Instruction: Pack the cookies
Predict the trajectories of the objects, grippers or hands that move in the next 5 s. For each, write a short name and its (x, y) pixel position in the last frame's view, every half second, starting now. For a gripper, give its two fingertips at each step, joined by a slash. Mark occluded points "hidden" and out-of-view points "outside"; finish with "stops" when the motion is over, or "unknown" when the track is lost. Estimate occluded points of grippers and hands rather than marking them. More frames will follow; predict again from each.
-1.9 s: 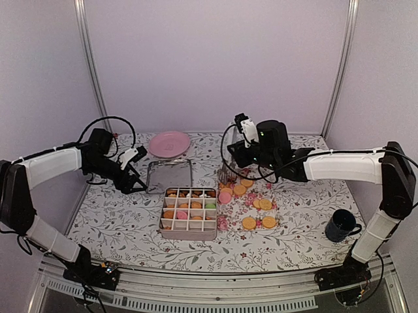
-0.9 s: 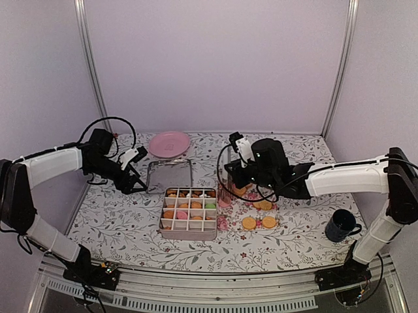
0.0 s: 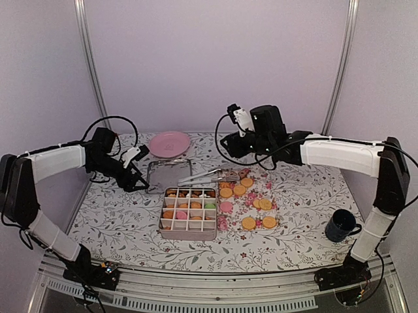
white-handled metal tongs: (210, 177) (210, 177) (210, 177) (204, 173) (192, 151) (187, 107) (177, 117) (167, 121) (166, 121) (170, 131) (176, 144)
robot's left gripper: (141, 175)/(148, 186) (146, 172)/(153, 182) (145, 173)/(152, 183) (144, 172)/(151, 182) (143, 172)/(150, 181) (151, 143)/(153, 156) (161, 146)/(152, 153) (162, 146)/(155, 148) (162, 154)/(160, 154) (161, 162)/(161, 162) (163, 179)/(163, 179)
robot's right gripper: (221, 143)/(233, 138) (209, 166)/(216, 155) (219, 178)/(222, 166) (225, 173)/(226, 168) (224, 162)/(224, 162) (207, 120)/(207, 120) (185, 140)/(185, 140) (172, 146)/(172, 146) (168, 142)/(168, 142) (187, 144)/(199, 136) (196, 135)/(197, 124)

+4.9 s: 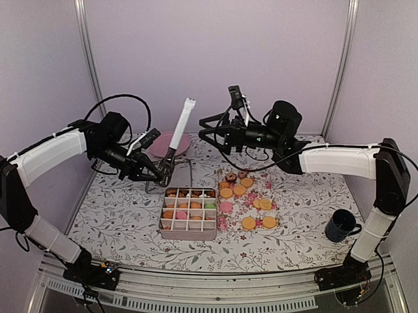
white-handled metal tongs: (176, 143) (178, 144) (180, 147) (182, 151) (183, 154) (185, 157) (209, 143) (230, 149) (233, 170) (235, 184) (234, 185)
robot's left gripper: (162, 179)/(162, 179) (164, 180)/(164, 180) (164, 182)/(164, 182) (163, 185)/(163, 185) (162, 188)/(162, 188) (164, 187)/(163, 190) (157, 164)/(158, 180) (142, 152)/(149, 165) (138, 149)/(147, 162) stops
robot's right gripper: (200, 135)/(200, 123) (181, 143)/(182, 132) (180, 135)/(181, 126) (182, 138)/(182, 131) (183, 149)/(183, 144) (185, 152)/(185, 149) (210, 137)/(213, 134) (235, 149)/(239, 146) (234, 172)/(239, 168) (230, 178)/(236, 174) (229, 181)/(237, 176)

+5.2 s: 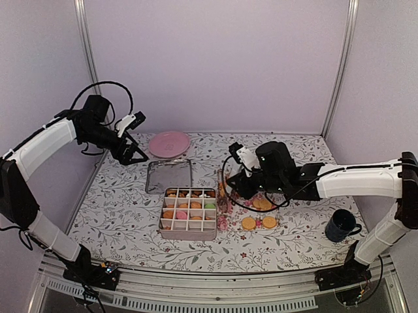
white-handled metal tongs: (233, 186) (233, 186) (240, 180) (202, 179) (184, 191) (180, 199) (194, 180) (228, 146) (245, 149) (249, 154) (252, 158)
pink round cookie: (226, 207) (225, 206) (232, 200) (194, 201) (181, 215) (180, 226) stops
robot's right gripper: (227, 182)/(235, 176) (227, 182)/(232, 179) (234, 180)/(238, 176) (197, 170)/(202, 165) (174, 199)/(178, 194) (173, 200)/(179, 192) (180, 180)/(187, 172) (231, 135)/(238, 132) (245, 145)/(252, 142) (247, 145)/(255, 142) (250, 154)/(259, 151)

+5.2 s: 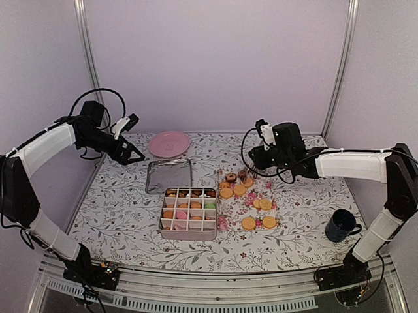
white-handled metal tongs: (254, 160) (249, 156) (223, 159) (219, 158) (227, 158) (231, 160) (235, 161) (236, 163) (236, 165) (227, 161) (218, 161)
small orange cookie: (224, 185) (224, 185) (224, 185) (224, 185) (224, 185) (229, 185) (232, 185) (231, 185) (230, 184) (222, 179) (213, 179)
robot's right gripper: (249, 154)/(259, 151) (244, 148)/(254, 145) (216, 151)/(223, 147) (215, 148)/(222, 144) (222, 150)/(229, 148) (234, 152)/(241, 149) (228, 153)/(237, 150) (231, 155)/(240, 151) (229, 160)/(238, 157) (228, 156)/(235, 153) (207, 157)/(215, 152)

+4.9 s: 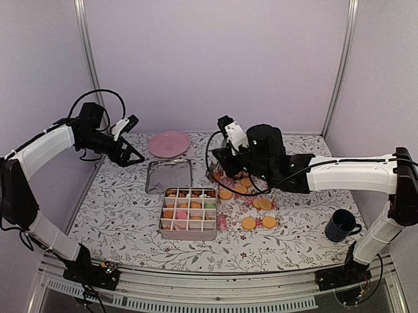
white-handled metal tongs: (219, 158) (209, 175) (199, 193) (195, 201) (195, 201) (218, 191) (242, 180) (263, 170) (256, 165) (261, 168) (263, 173)
small orange cookie: (215, 175) (205, 195) (195, 215) (191, 224) (191, 226) stops
robot's right gripper: (213, 152)/(221, 147) (189, 186)/(196, 180) (191, 193)/(197, 187) (190, 194)/(198, 187) (190, 195)/(198, 187) (206, 179)/(214, 172) (249, 150)/(257, 147) (256, 165)/(264, 162) (251, 157)/(259, 154) (253, 157)/(261, 154) (257, 170)/(265, 166)

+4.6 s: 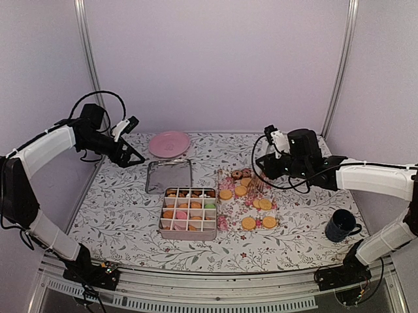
white-handled metal tongs: (263, 169) (263, 175) (261, 179) (259, 182) (263, 183) (265, 183) (258, 173) (260, 174) (268, 184) (273, 186) (277, 181)
robot's right gripper: (257, 161)/(265, 158) (255, 171)/(263, 167) (250, 175)/(258, 169) (250, 175)/(258, 170) (254, 178)/(261, 172) (258, 181)/(265, 176) (255, 173)/(260, 169) (251, 173)/(257, 168) (261, 179)/(269, 173) (265, 183)/(273, 177) (272, 175)/(276, 172)

